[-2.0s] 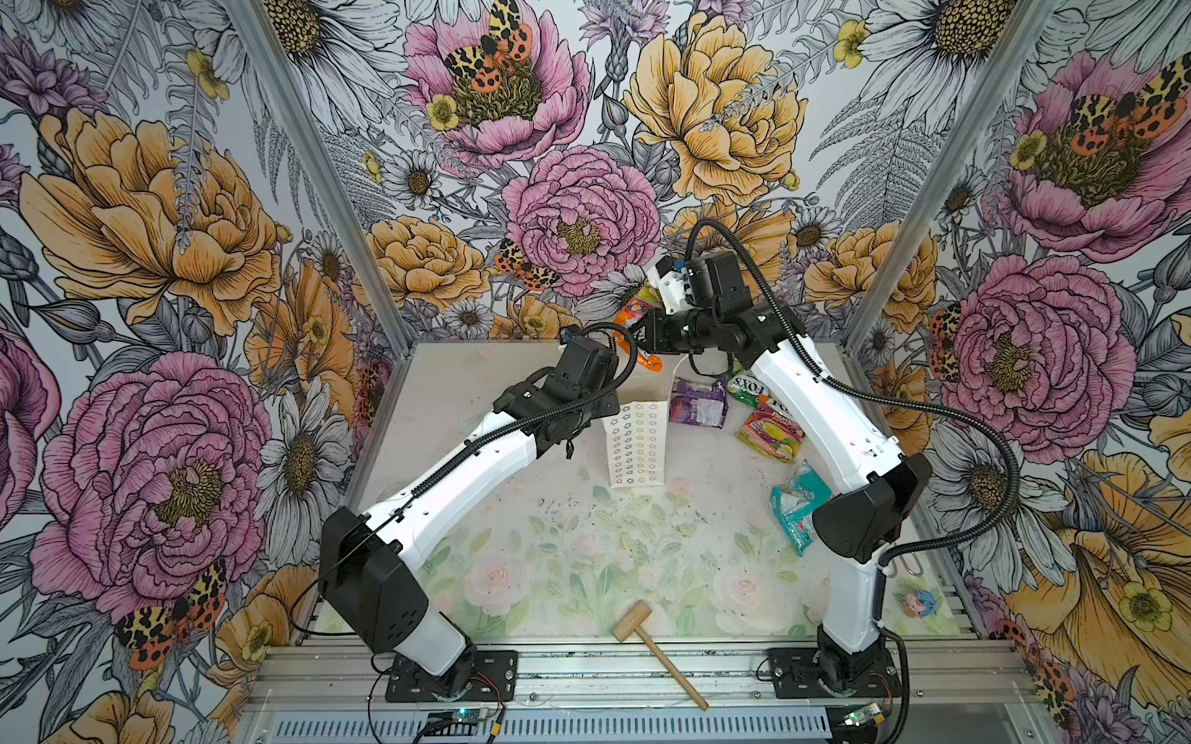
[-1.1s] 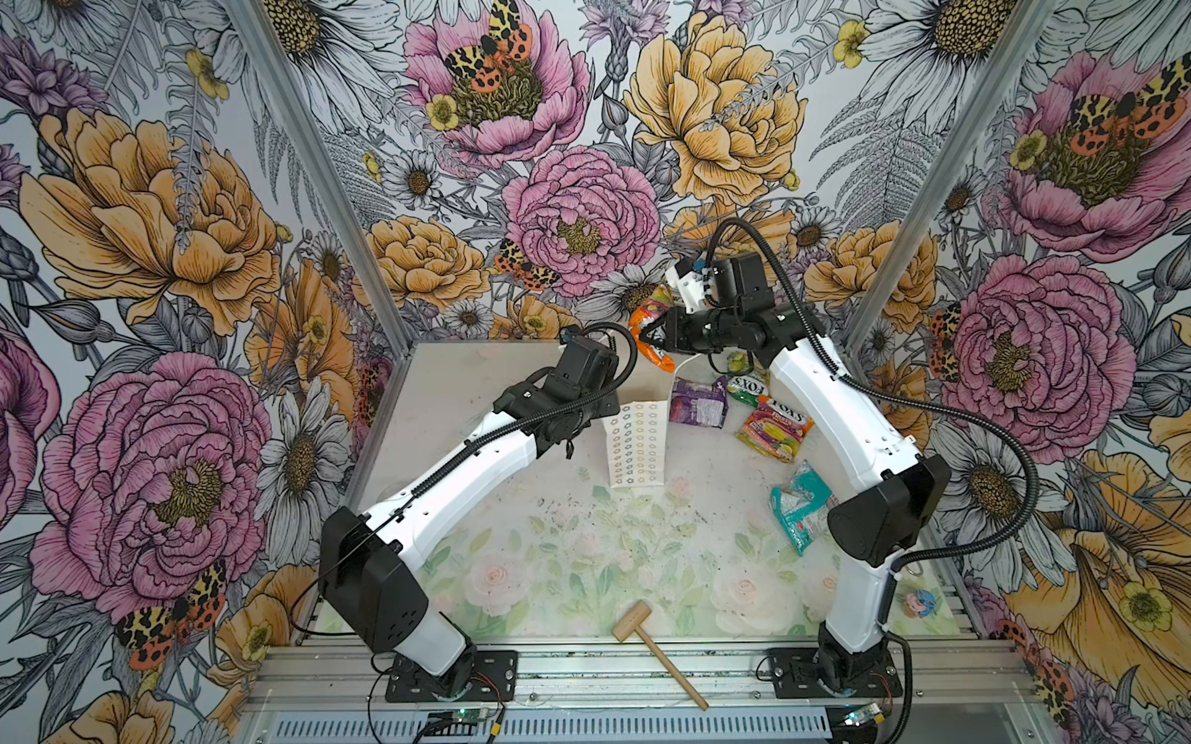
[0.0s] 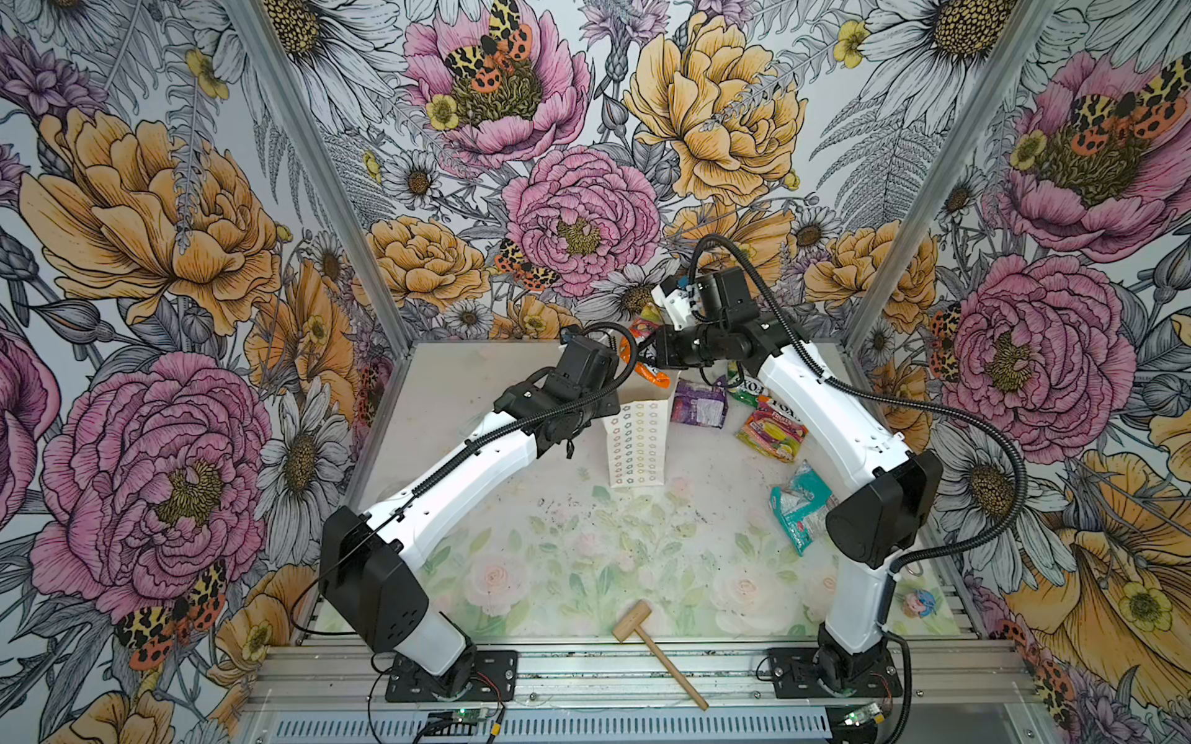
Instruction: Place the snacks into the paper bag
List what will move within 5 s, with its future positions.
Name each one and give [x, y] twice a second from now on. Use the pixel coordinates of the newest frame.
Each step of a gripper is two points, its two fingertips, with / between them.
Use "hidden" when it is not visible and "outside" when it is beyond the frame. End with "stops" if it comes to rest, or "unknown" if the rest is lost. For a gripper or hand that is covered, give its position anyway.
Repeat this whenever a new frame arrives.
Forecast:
orange snack packet: [644, 355] [635, 400] hidden hidden hidden hidden hidden hidden hidden hidden hidden
robot's right gripper: [636, 354]/[643, 355] [637, 348]/[653, 348] [651, 336]/[675, 334] [715, 337]/[746, 337] [754, 394]/[791, 406] [784, 426]/[824, 451] [800, 440]/[842, 473] [798, 453]/[838, 487] [790, 473]/[829, 509] [785, 487]/[823, 523] [787, 493]/[816, 520]

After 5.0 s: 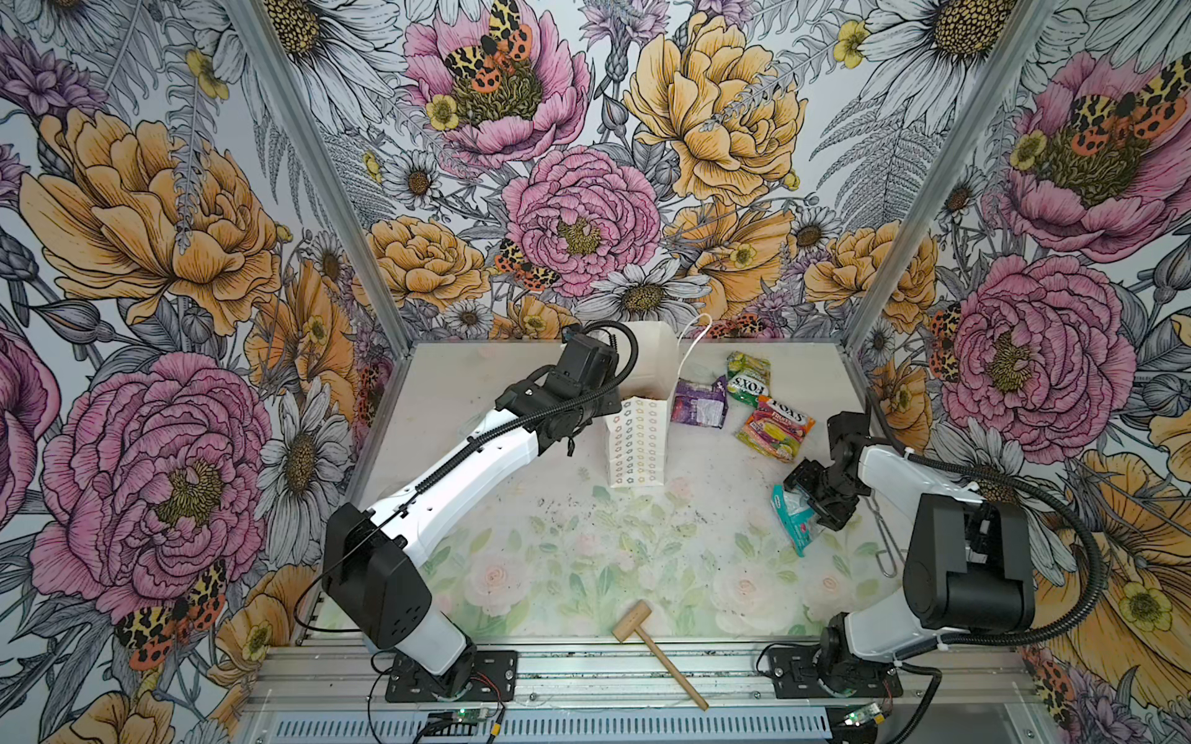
teal snack packet: [800, 510] [799, 502] [797, 460] [783, 348] [722, 253] [664, 264] [648, 321] [659, 333] hidden hidden hidden
robot's right gripper: [786, 493]/[817, 521] [798, 495]/[801, 498] [796, 455]/[800, 459] [782, 341]/[786, 344] [715, 243]/[719, 244] [653, 254]/[657, 255] [646, 318]/[651, 319] [657, 328]/[662, 329] [658, 345]/[663, 346] stops

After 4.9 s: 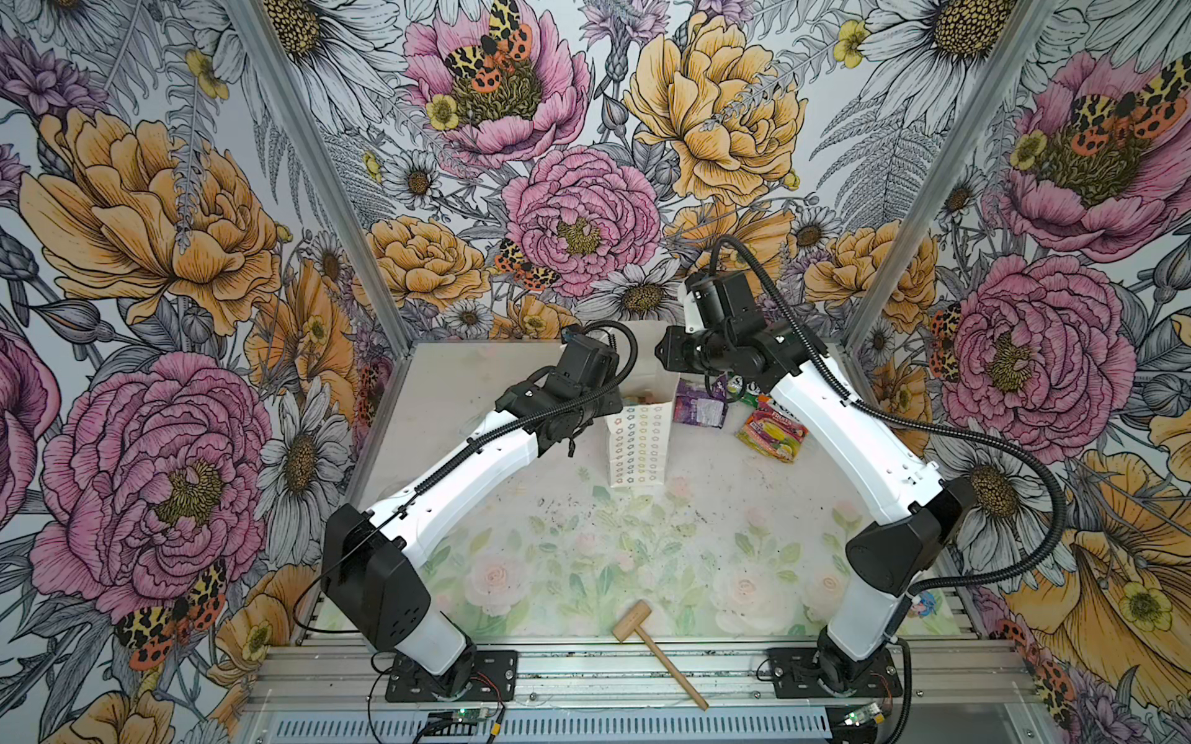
robot's right gripper: [656, 351]/[670, 352] [650, 346]/[670, 347] [662, 334]/[688, 334] [736, 319]/[767, 322] [782, 350]/[816, 359] [787, 367]/[822, 379] [777, 390]/[813, 404] [767, 407]/[806, 426] [763, 423]/[803, 444] stops

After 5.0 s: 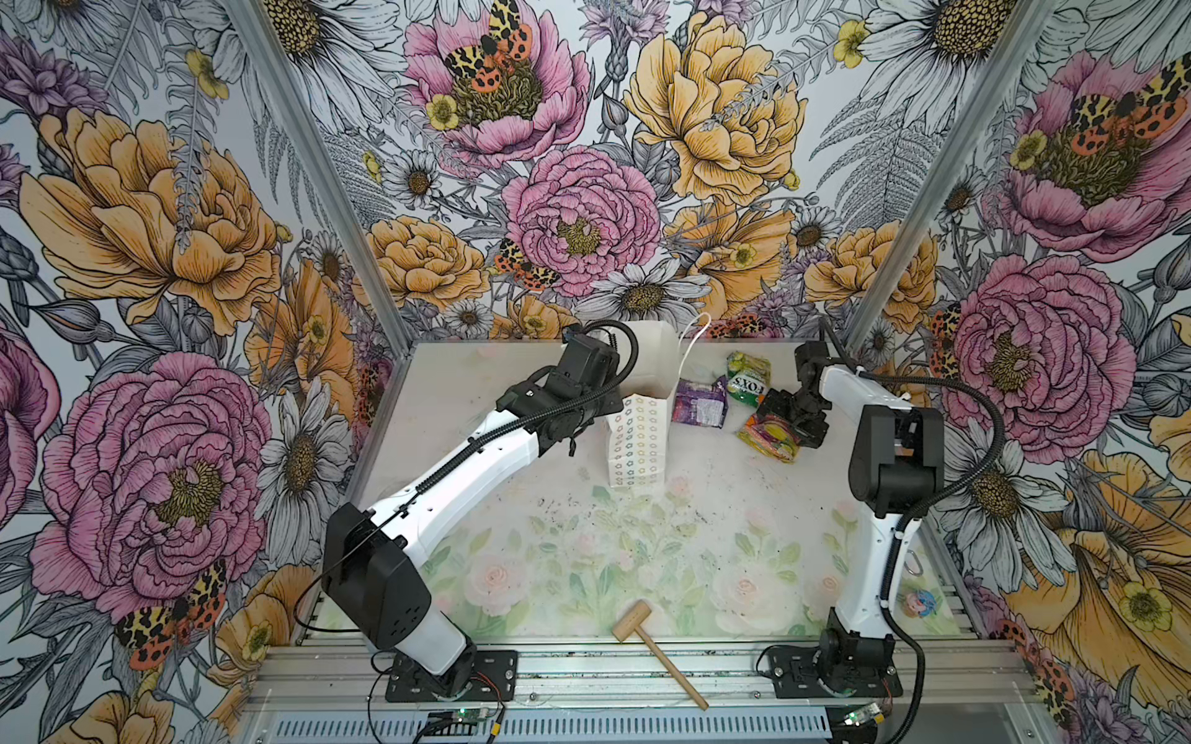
red and yellow Fox's candy packet: [772, 430] [772, 427] [775, 413] [764, 356] [725, 272] [686, 254] [669, 283] [654, 309] [647, 317] [642, 311] [637, 319]
robot's right gripper: [761, 421]/[799, 444] [771, 426]/[788, 437] [775, 425]/[780, 429] [777, 366]/[782, 370] [731, 259]/[736, 260] [675, 256]/[680, 256] [664, 278]/[670, 278] [659, 311]/[666, 310] [653, 326]/[660, 324] [650, 309]/[657, 308] [643, 314]/[649, 313]

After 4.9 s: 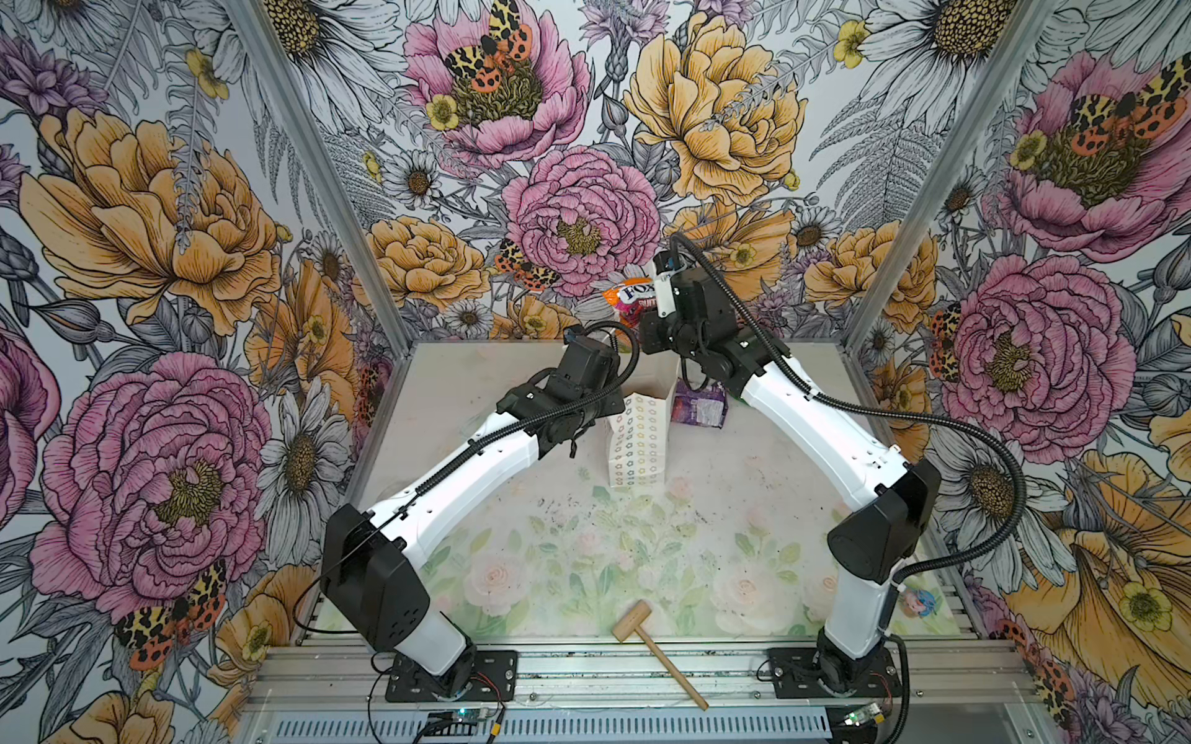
red and yellow Fox's candy packet: [636, 314] [639, 337] [646, 341] [649, 359] [649, 368] [649, 398] stops
robot's right gripper: [643, 315]/[649, 313] [644, 338]/[650, 337] [652, 340]/[659, 339] [655, 353]/[662, 353] [657, 363]/[664, 363] [647, 361]/[670, 361] [653, 339]/[686, 336] [763, 292]/[810, 301] [746, 340]/[789, 357] [719, 371]/[756, 389] [698, 387]/[733, 405]

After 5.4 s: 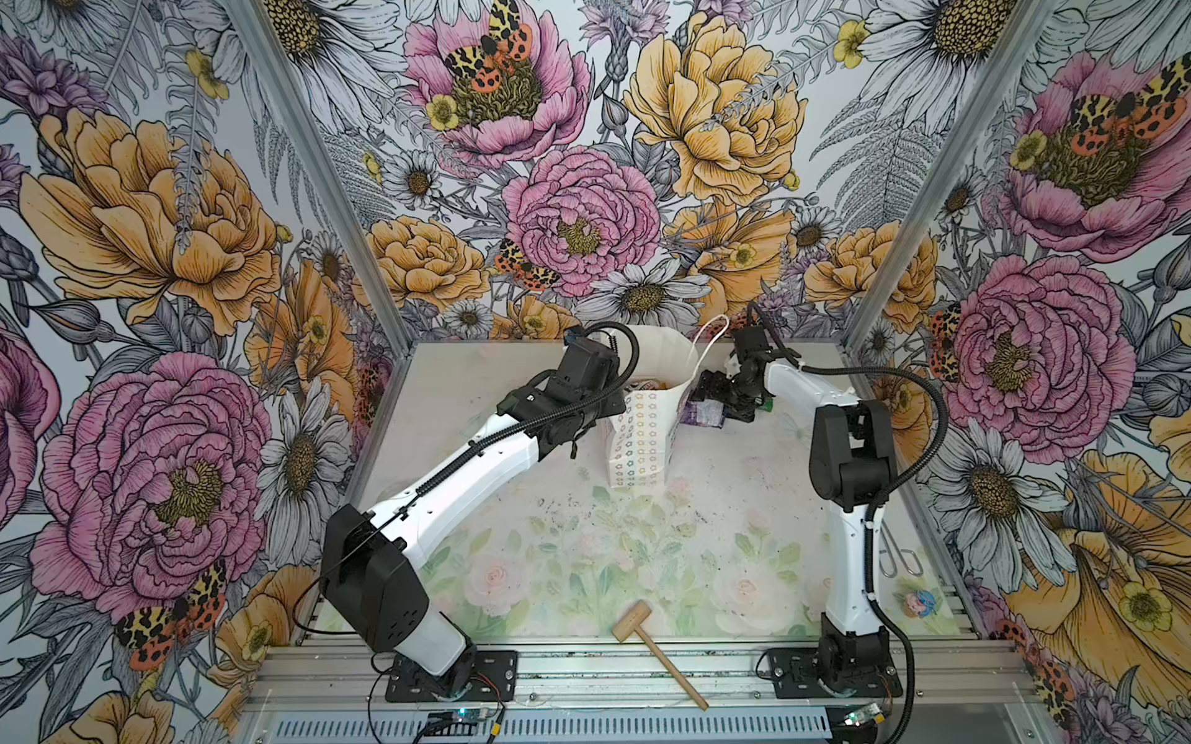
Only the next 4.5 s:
purple snack packet: [698, 402] [698, 403] [697, 402] [696, 402] [697, 401] [705, 389] [718, 370] [737, 332] [761, 280] [734, 270]
robot's right gripper: [692, 399]/[726, 414] [693, 400]/[719, 412] [699, 403]/[712, 409] [704, 405]/[705, 406] [703, 405]/[705, 406] [710, 390]/[712, 391] [724, 368]/[726, 368] [739, 345]/[741, 345] [774, 288]/[776, 288] [755, 280]/[757, 279]

